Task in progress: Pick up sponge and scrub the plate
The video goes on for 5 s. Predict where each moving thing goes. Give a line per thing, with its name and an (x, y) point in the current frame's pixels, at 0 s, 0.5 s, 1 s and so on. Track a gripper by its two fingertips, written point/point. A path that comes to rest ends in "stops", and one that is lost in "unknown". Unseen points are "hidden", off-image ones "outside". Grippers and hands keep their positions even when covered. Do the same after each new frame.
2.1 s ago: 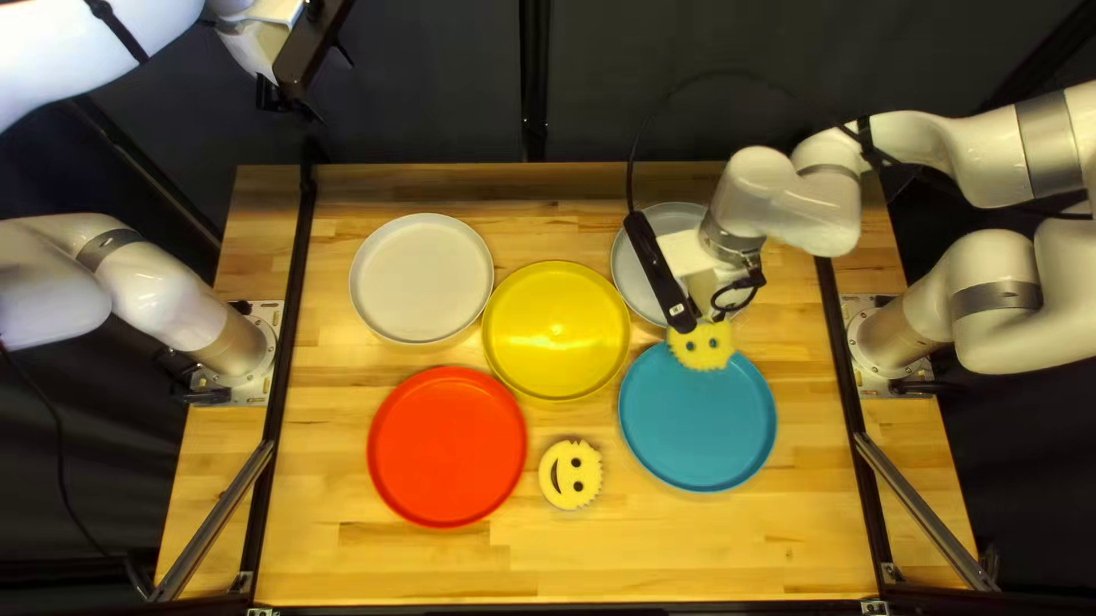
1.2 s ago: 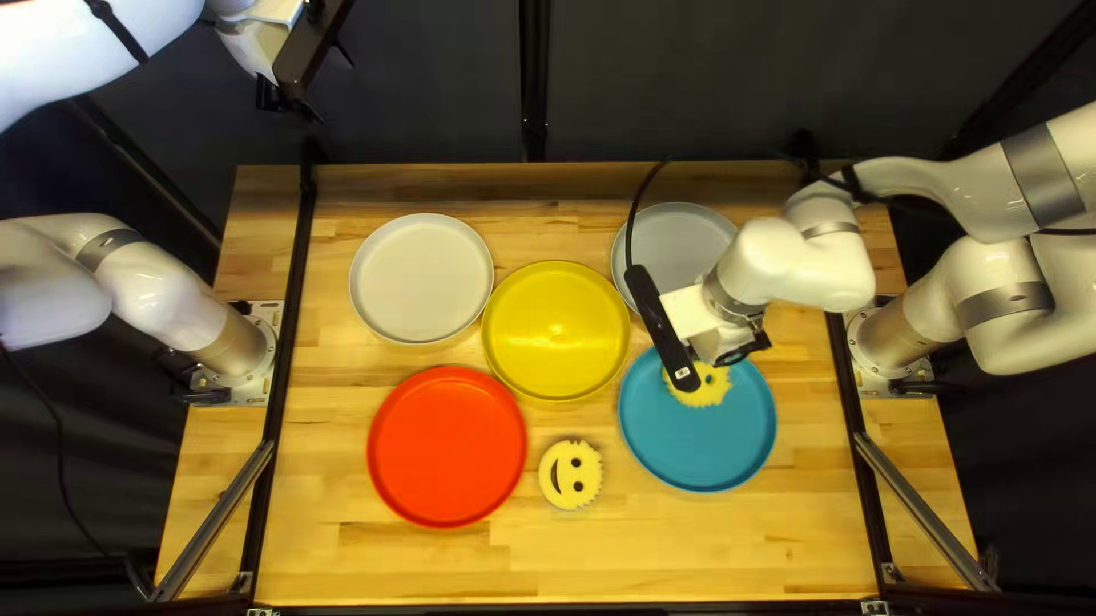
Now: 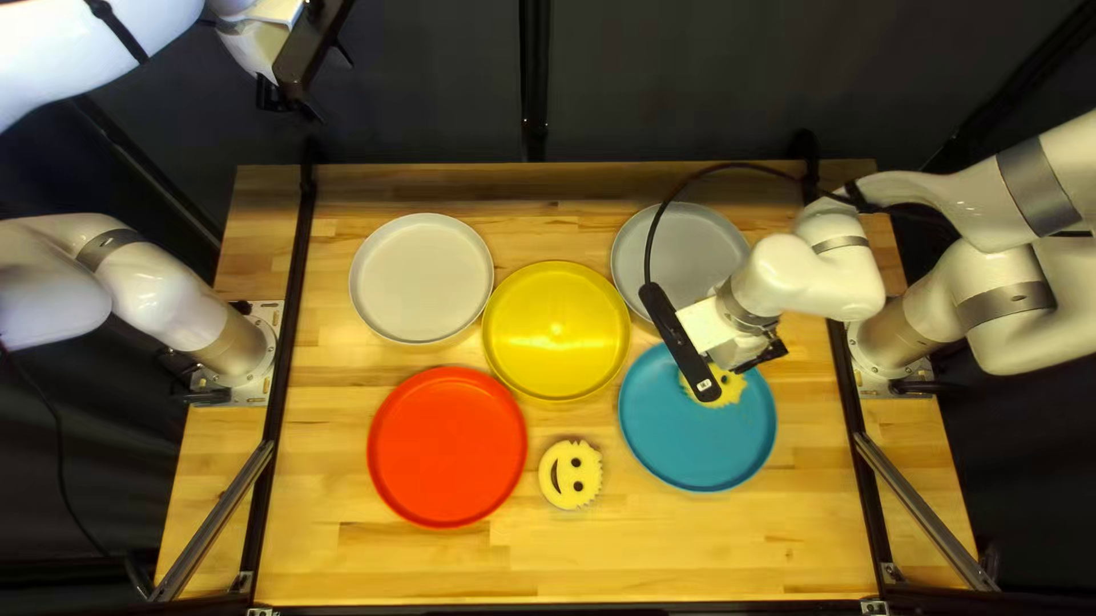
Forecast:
yellow smiley sponge: (712, 380) (720, 391) (736, 412) (723, 401) (706, 385) (722, 412) (712, 406) (692, 395) (685, 394) (679, 394) (671, 407)
robot's right gripper: (706, 352)/(706, 352) (705, 357)/(705, 357) (722, 382)/(722, 382) (713, 372)/(713, 372) (690, 355)/(690, 355) (714, 388)/(714, 388) (696, 372)/(696, 372) (679, 366)/(679, 366) (696, 399)/(696, 399) (673, 371)/(673, 371) (658, 375)/(658, 375)

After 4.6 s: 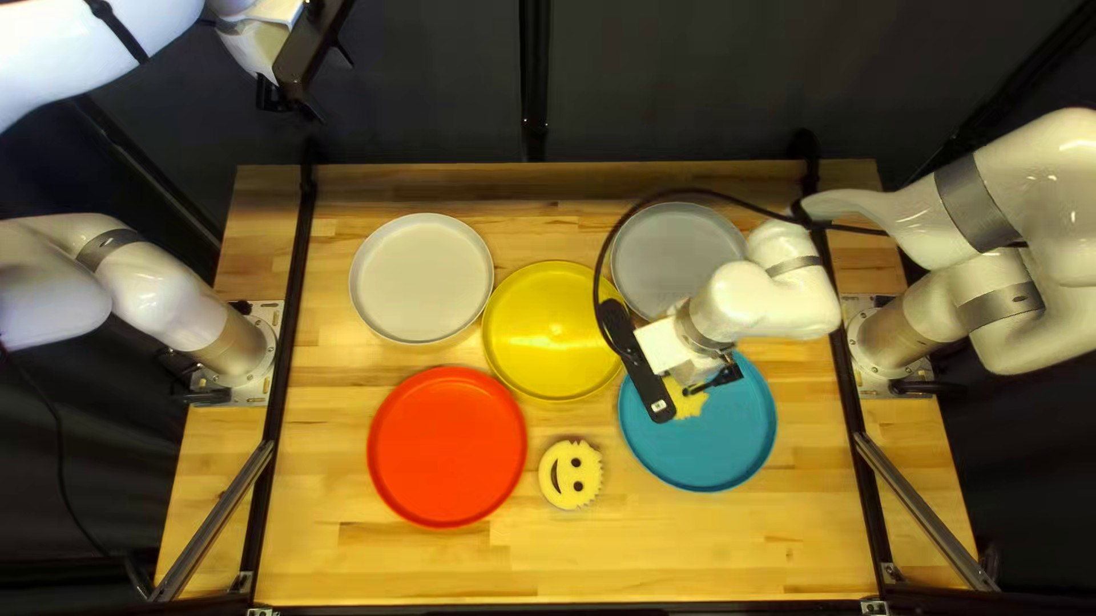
yellow smiley sponge: (678, 394) (671, 415) (670, 433) (670, 391) (680, 406) (682, 423) (687, 408) (697, 399) (702, 437) (702, 386) (711, 404)
robot's right gripper: (667, 364)/(667, 364) (658, 384)/(658, 384) (658, 404)/(658, 404) (657, 360)/(657, 360) (670, 372)/(670, 372) (667, 410)/(667, 410) (674, 366)/(674, 366) (686, 365)/(686, 365) (689, 407)/(689, 407) (693, 354)/(693, 354) (701, 374)/(701, 374)

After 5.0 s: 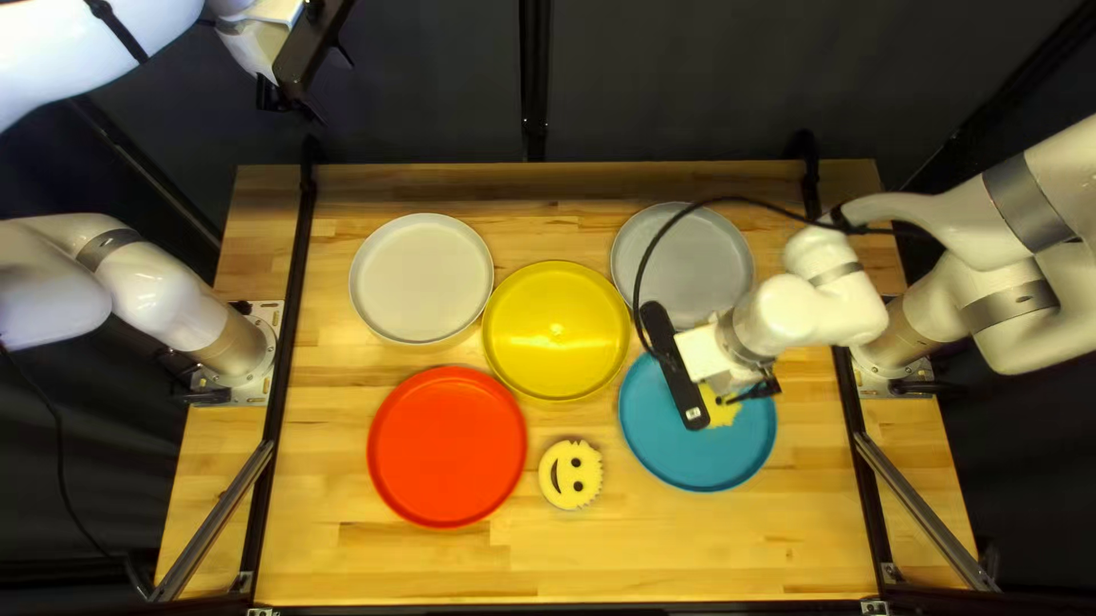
yellow smiley sponge: (711, 402) (719, 428) (725, 401) (734, 418) (717, 404) (712, 387) (710, 414) (702, 414) (699, 411) (698, 425) (696, 406)
robot's right gripper: (701, 370)/(701, 370) (709, 406)/(709, 406) (714, 368)/(714, 368) (725, 386)/(725, 386) (706, 386)/(706, 386) (699, 348)/(699, 348) (700, 388)/(700, 388) (689, 391)/(689, 391) (692, 350)/(692, 350) (683, 394)/(683, 394) (682, 364)/(682, 364)

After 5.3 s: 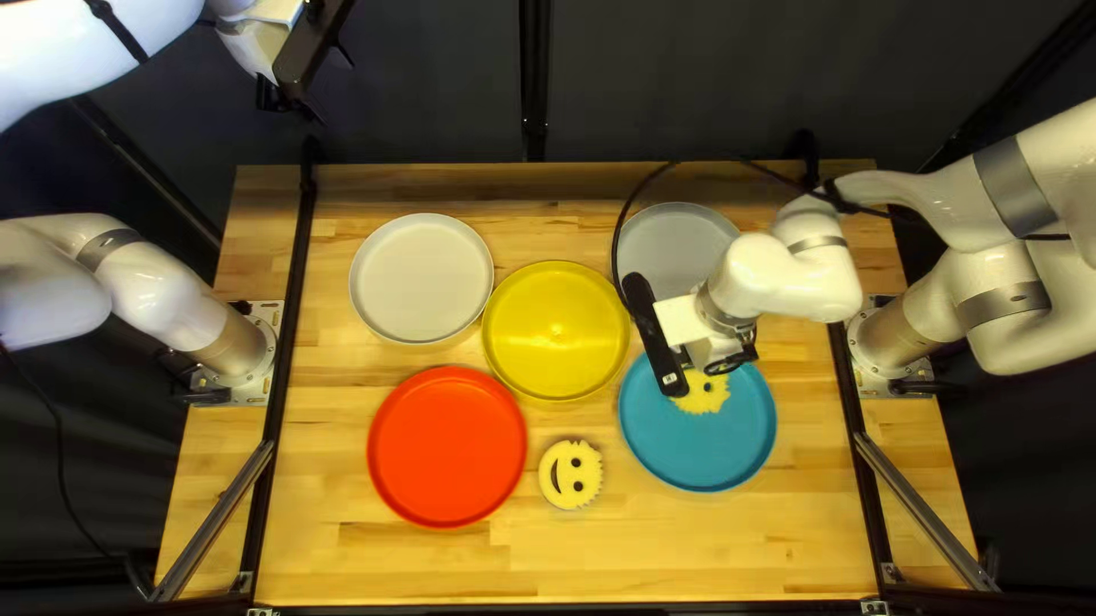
yellow smiley sponge: (699, 387) (679, 354) (666, 351) (603, 335) (575, 329) (562, 329) (574, 308) (577, 325) (579, 331) (577, 304) (577, 296)
robot's right gripper: (691, 355)/(691, 355) (675, 321)/(675, 321) (663, 318)/(663, 318) (596, 303)/(596, 303) (575, 298)/(575, 298) (564, 298)/(564, 298) (574, 280)/(574, 280) (577, 288)/(577, 288) (576, 301)/(576, 301) (575, 270)/(575, 270) (575, 267)/(575, 267)

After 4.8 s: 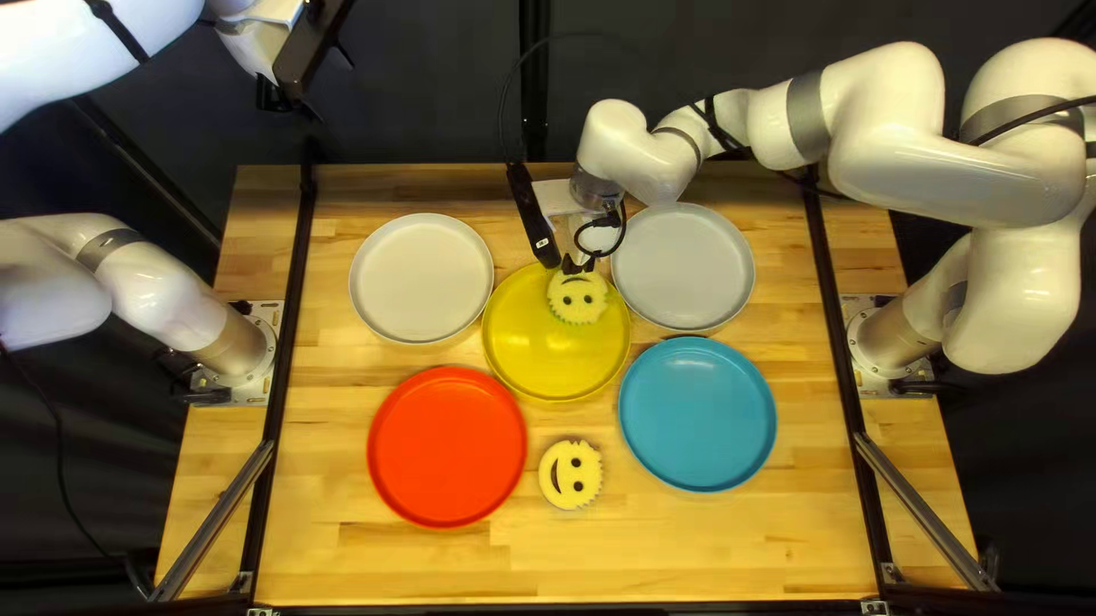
yellow smiley sponge: (577, 296) (578, 297) (586, 324) (586, 326) (587, 329) (587, 332) (580, 324) (576, 322) (576, 334) (564, 334) (552, 334)
robot's right gripper: (575, 267)/(575, 267) (576, 270)/(576, 270) (583, 296)/(583, 296) (581, 276)/(581, 276) (581, 298)/(581, 298) (580, 299)/(580, 299) (570, 273)/(570, 273) (572, 303)/(572, 303) (567, 300)/(567, 300) (559, 276)/(559, 276) (547, 305)/(547, 305)

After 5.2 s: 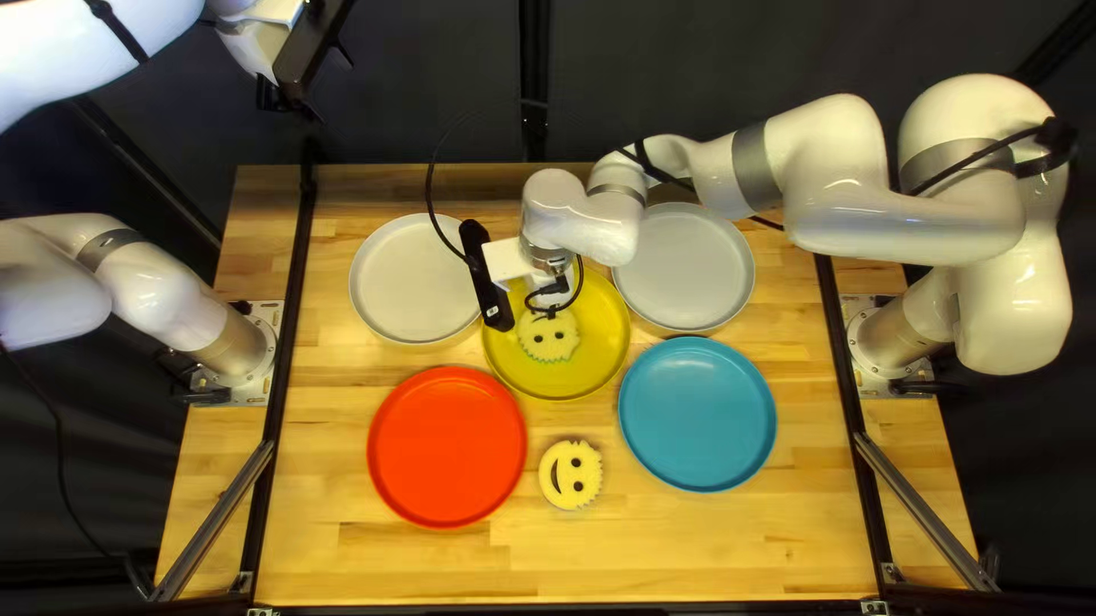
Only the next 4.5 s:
yellow smiley sponge: (548, 334) (549, 305) (543, 320) (533, 332) (540, 313) (541, 339) (551, 333) (550, 331) (553, 324) (558, 312)
robot's right gripper: (543, 304)/(543, 304) (547, 274)/(547, 274) (541, 289)/(541, 289) (529, 301)/(529, 301) (540, 276)/(540, 276) (536, 315)/(536, 315) (548, 293)/(548, 293) (548, 275)/(548, 275) (544, 324)/(544, 324) (553, 294)/(553, 294)

